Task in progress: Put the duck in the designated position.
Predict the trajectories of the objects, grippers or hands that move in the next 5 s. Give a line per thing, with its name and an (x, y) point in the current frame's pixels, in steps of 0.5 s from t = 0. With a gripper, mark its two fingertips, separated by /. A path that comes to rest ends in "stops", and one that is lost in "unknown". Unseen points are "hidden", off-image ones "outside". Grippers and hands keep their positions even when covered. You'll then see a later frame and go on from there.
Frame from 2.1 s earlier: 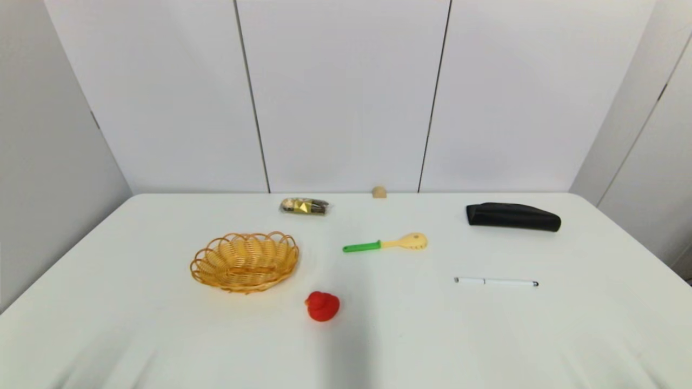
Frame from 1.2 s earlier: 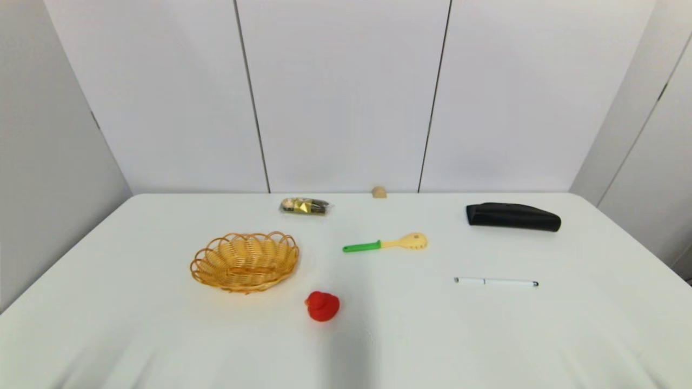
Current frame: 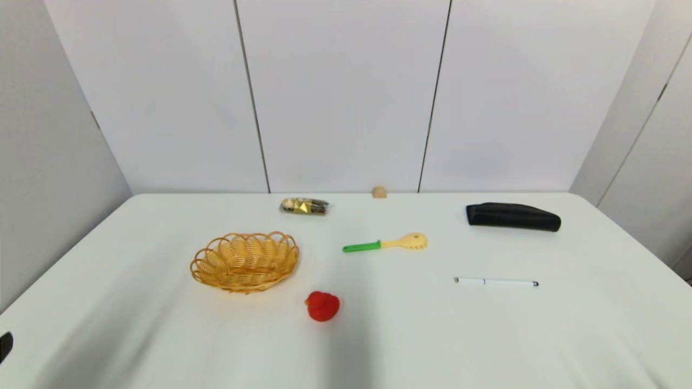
robot's left gripper: outside/(13, 341) (60, 217)/(113, 267) (192, 209)/(215, 265) (248, 217)/(255, 282) (311, 252)/(312, 321) (331, 280)/(332, 345) (329, 284)/(331, 344) (326, 281)/(329, 338) stops

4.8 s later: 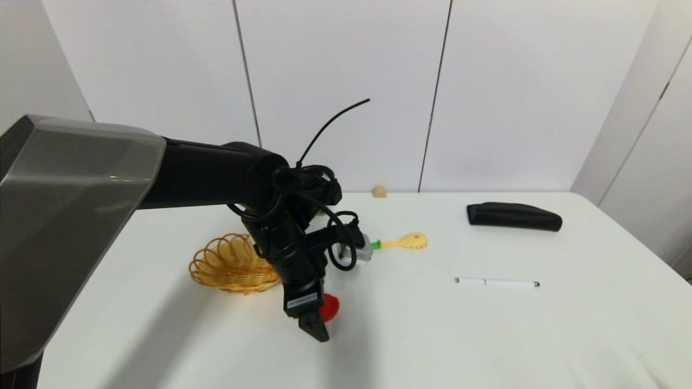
red rubber duck: (322, 306) (322, 306) (322, 306) (323, 302) (319, 287) (299, 238) (241, 186) (212, 175) (232, 189) (248, 208) (255, 216)
robot's left gripper: (321, 283)/(325, 338) (321, 284)/(325, 338) (322, 291)/(325, 331) (326, 295)/(327, 317) (322, 284)/(324, 306) (295, 226)/(298, 248) (235, 176)/(239, 194) (213, 173)/(215, 189) (235, 188)/(236, 202) (250, 205)/(251, 219) (258, 214)/(258, 227)

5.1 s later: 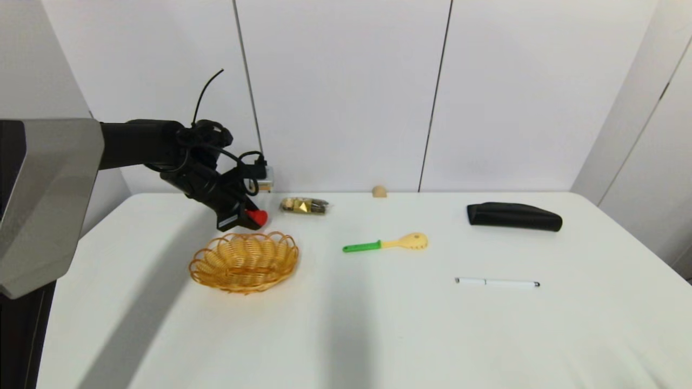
robot's left gripper: (258, 215)/(259, 227) (261, 217)/(261, 229) (261, 219)/(262, 231) (261, 219)/(262, 232) (262, 220)/(263, 232) (263, 215)/(263, 237) (262, 210)/(263, 241) (253, 187)/(257, 223) (208, 129)/(222, 173) (132, 147)/(165, 198) (8, 258)/(80, 302)

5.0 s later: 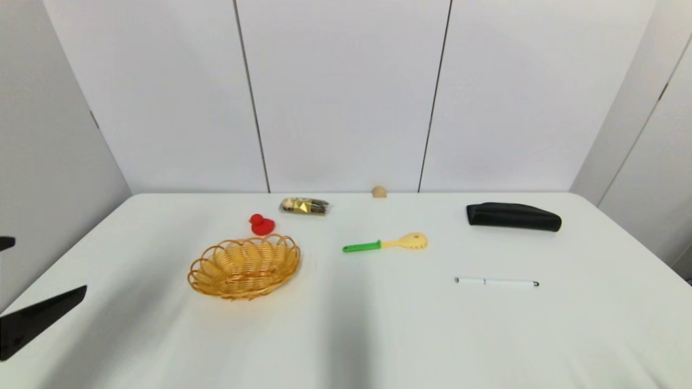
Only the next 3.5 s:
robot's left gripper: (8, 258)/(80, 302) outside outside outside stops

